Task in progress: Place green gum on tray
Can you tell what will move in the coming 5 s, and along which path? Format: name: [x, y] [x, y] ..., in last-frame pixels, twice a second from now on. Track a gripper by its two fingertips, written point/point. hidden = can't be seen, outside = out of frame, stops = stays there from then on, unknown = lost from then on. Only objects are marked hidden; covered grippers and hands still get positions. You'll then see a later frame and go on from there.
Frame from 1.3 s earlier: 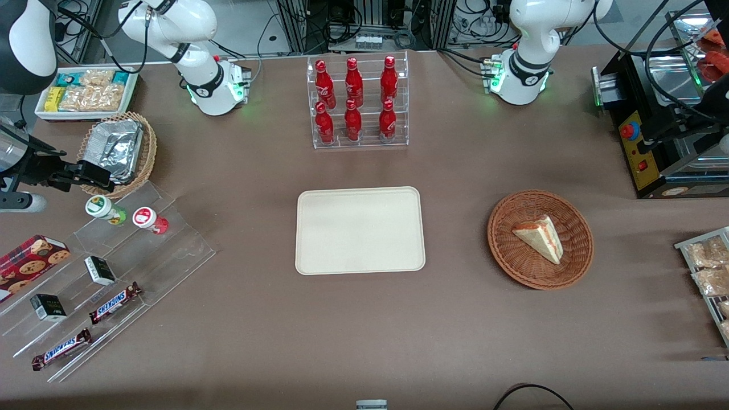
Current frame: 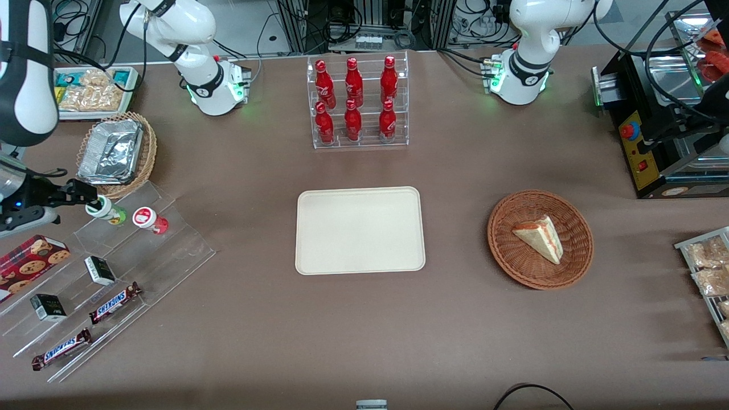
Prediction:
green gum bottle: [105, 210] [105, 210] [105, 210] [105, 210] [105, 210] [107, 209] [98, 205] [103, 197] [189, 188] hidden hidden
gripper: [62, 220]/[100, 207] [72, 223]/[107, 206] [79, 218]/[112, 201] [85, 216]/[117, 199] [84, 216]/[116, 199] [94, 213]/[114, 202] [85, 208]/[104, 197] [89, 200]/[110, 188] [176, 189]/[198, 180] [264, 192]/[285, 188] [316, 203]/[336, 201]

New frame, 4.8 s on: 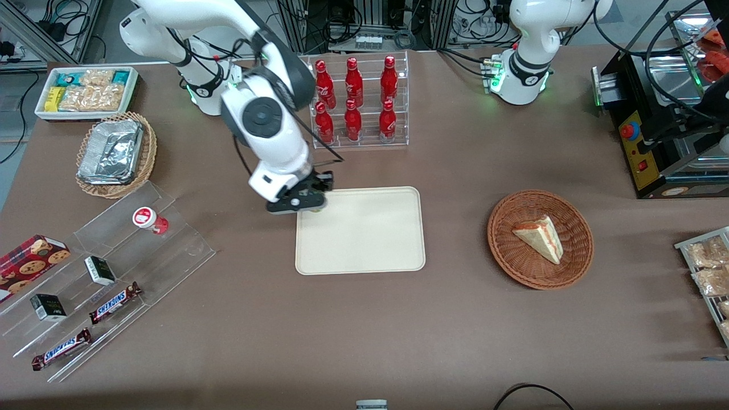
gripper: [303, 198]/[324, 195] [338, 207]/[357, 205] [353, 208]/[371, 206] [355, 210]/[373, 207] [352, 210]/[374, 207] [341, 216]/[371, 214] [303, 201]/[338, 198] [211, 184]/[249, 178] [134, 182]/[172, 178] [90, 178]/[127, 178] [69, 178]/[106, 180]

